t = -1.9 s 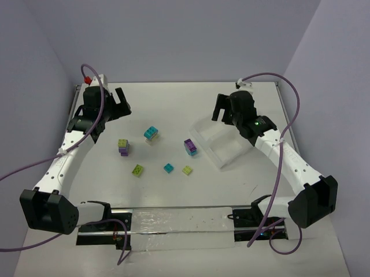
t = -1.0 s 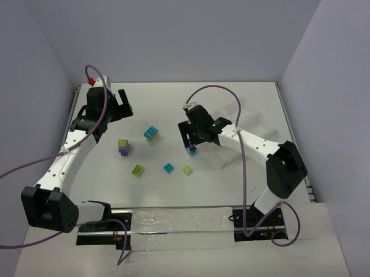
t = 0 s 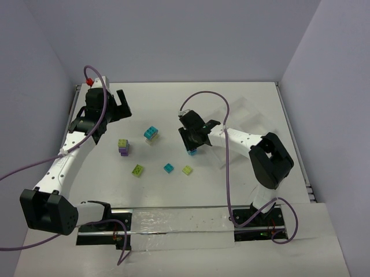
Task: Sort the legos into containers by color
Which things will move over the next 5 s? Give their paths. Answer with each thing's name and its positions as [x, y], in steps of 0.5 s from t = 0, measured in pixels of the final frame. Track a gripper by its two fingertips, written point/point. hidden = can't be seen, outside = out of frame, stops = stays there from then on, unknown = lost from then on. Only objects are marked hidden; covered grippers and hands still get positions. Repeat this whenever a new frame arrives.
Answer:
purple curved brick with orange print: hidden hidden hidden [181, 133] [178, 132] [176, 132] [186, 121] [210, 107] [238, 109] [236, 113] [235, 115]
long teal brick: [191, 149] [190, 148] [185, 144] [178, 137] [174, 136] [172, 136] [173, 138] [173, 136] [173, 124] stops
small teal square brick: [191, 151] [190, 151] [184, 146] [174, 139] [169, 139] [167, 140] [167, 141] [168, 140] [168, 127] stops
robot's left gripper: [109, 113]/[129, 108] [108, 114]/[127, 108] [115, 115]/[134, 111] [155, 119]/[161, 122] [164, 125]/[166, 129] [170, 130]/[170, 133] [170, 132]/[170, 133] [170, 131]/[171, 132] [167, 119]/[170, 120] [164, 116]/[167, 116] [167, 116]/[170, 116]
robot's right gripper: [188, 147]/[194, 144] [188, 148]/[195, 145] [184, 143]/[190, 141] [180, 132]/[184, 130] [176, 135]/[178, 133] [175, 134]/[176, 132] [179, 130]/[181, 129] [213, 108]/[219, 109] [237, 107]/[243, 110] [233, 102]/[247, 108] [208, 101]/[220, 102]

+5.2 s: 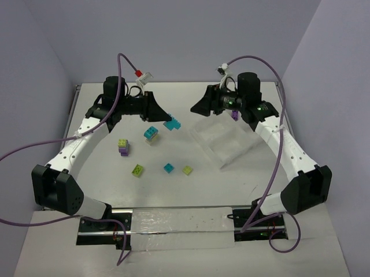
long teal brick: [175, 122] [175, 124] [175, 124] [174, 123] [175, 121] [176, 117] [176, 117] [178, 117] [206, 102] [218, 115] [210, 131]
small teal square brick: [169, 125] [170, 127] [170, 128] [170, 128] [171, 125] [172, 121] [173, 120] [173, 121] [173, 126] [173, 122] [182, 119]
robot's left gripper: [169, 117]/[171, 118] [171, 118]/[172, 119] [171, 119]/[172, 120] [171, 118]/[172, 120] [171, 117]/[173, 121] [170, 125]/[172, 128] [171, 122]/[173, 124] [173, 121]/[173, 122] [173, 126]/[174, 126] [172, 123]/[174, 122] [180, 120]/[183, 119]
robot's right gripper: [192, 109]/[200, 106] [178, 126]/[180, 123] [176, 128]/[177, 127] [175, 130]/[176, 129] [175, 129]/[176, 127] [177, 124]/[178, 123] [177, 124]/[178, 123] [178, 125]/[179, 124] [205, 108]/[209, 109] [216, 119]/[222, 121] [208, 120]/[224, 124]

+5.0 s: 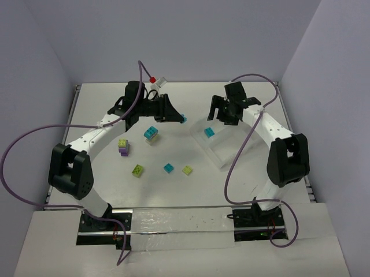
small teal square brick: [182, 119] [205, 117] [213, 126] stops
small teal square brick: [168, 168] [168, 168] [168, 168] [168, 168] [168, 168] hidden hidden [169, 163] [193, 136] [207, 125] [201, 131]
robot's left gripper: [181, 119]/[184, 119] [203, 117]/[208, 116] [195, 121]/[210, 120] [166, 153]/[183, 157] [160, 166]/[176, 171] [163, 168]/[170, 171] [161, 163]/[176, 170] [167, 163]/[173, 165] [199, 121]/[205, 122] [202, 121]/[218, 124] [180, 140]/[198, 145]
robot's right gripper: [209, 119]/[225, 123] [237, 106]/[255, 114] [238, 110]/[256, 118] [229, 114]/[246, 121] [227, 114]/[244, 120] [227, 114]/[244, 120] [227, 114]/[244, 120] [227, 114]/[244, 120] [229, 113]/[246, 119] [236, 112]/[253, 119] [233, 114]/[250, 120]

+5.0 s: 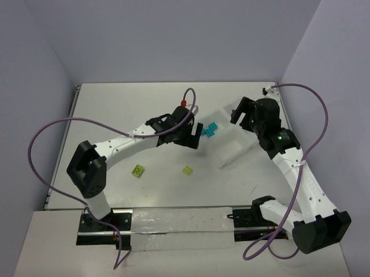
small lime square brick: [187, 170] hidden hidden hidden [228, 150] [224, 144] stops
lime rectangular brick: [138, 170] [138, 170] [138, 170] [138, 170] hidden [138, 170] [138, 170] [138, 170] [141, 170] [157, 163] [183, 137]
robot's left gripper: [180, 140]/[198, 145] [184, 168]/[196, 175] [184, 168]/[191, 172] [207, 149]/[213, 152] [221, 139]/[237, 148] [193, 147]/[209, 155] [139, 165]/[159, 167] [126, 169]/[144, 166] [136, 170]/[146, 168] [152, 165]/[158, 165] [188, 129]/[192, 129]
robot's right gripper: [233, 114]/[250, 120] [230, 114]/[247, 121] [230, 114]/[247, 121] [236, 109]/[253, 116] [249, 101]/[268, 110] [246, 102]/[264, 110] [238, 103]/[256, 111] [237, 103]/[254, 111] [236, 104]/[253, 111] [231, 105]/[248, 111] [206, 120]/[219, 119]

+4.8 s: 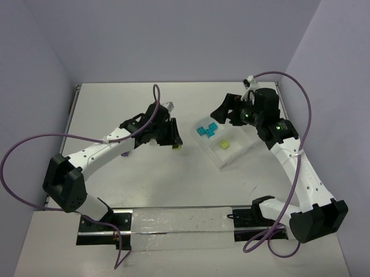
lime rectangular brick: [176, 145] [190, 128] [190, 114] [190, 108] [190, 108] [190, 108] [191, 108] [209, 107] [248, 115] [241, 122] [234, 137]
robot's left gripper: [176, 143]/[181, 143] [192, 127]/[195, 125] [190, 108]/[192, 104] [192, 105]/[193, 101] [192, 105]/[193, 101] [192, 106]/[193, 102] [192, 106]/[193, 102] [183, 111]/[191, 103] [154, 102]/[169, 96] [146, 110]/[163, 104] [121, 122]/[139, 113]
robot's right gripper: [211, 114]/[226, 115] [205, 122]/[217, 120] [199, 121]/[205, 124] [196, 111]/[199, 116] [190, 109]/[192, 114] [189, 108]/[190, 111] [189, 109]/[190, 112] [200, 111]/[203, 114] [250, 117]/[254, 121] [239, 124]/[245, 128] [229, 138]/[236, 142]

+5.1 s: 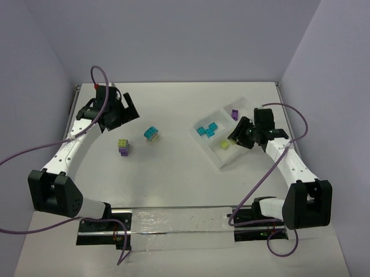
lime rectangular brick: [233, 139] [232, 149] stops
small lime square brick: [123, 143] [123, 143] [123, 143] [123, 143] [126, 138] [136, 116] [153, 112] [162, 110] [162, 111] [160, 110] [158, 110]
purple oval brick with blue print: [124, 148] [124, 148] [124, 148] [124, 148] [128, 141] [141, 118] [160, 115] [171, 113] [171, 115] [167, 113] [165, 113]
purple curved brick with orange print: [124, 152] [124, 152] [124, 152] [125, 152] [130, 145] [146, 120] [167, 118] [180, 117] [179, 119] [198, 117] [226, 112]
robot's left gripper: [121, 125]/[138, 116] [111, 136]/[127, 130] [113, 146]/[128, 142] [117, 146]/[129, 143] [122, 144]/[128, 142] [134, 116]/[140, 115] [160, 115]/[161, 115] [164, 112]/[165, 112] [164, 112]/[165, 112] [160, 110]/[162, 110] [158, 112]/[160, 112]
robot's right gripper: [228, 138]/[237, 143] [226, 134]/[238, 141] [225, 130]/[237, 137] [224, 131]/[236, 137] [223, 131]/[235, 138] [213, 123]/[225, 128] [197, 118]/[201, 117] [180, 113]/[182, 112] [177, 114]/[177, 114] [188, 117]/[191, 118] [236, 98]/[242, 102]

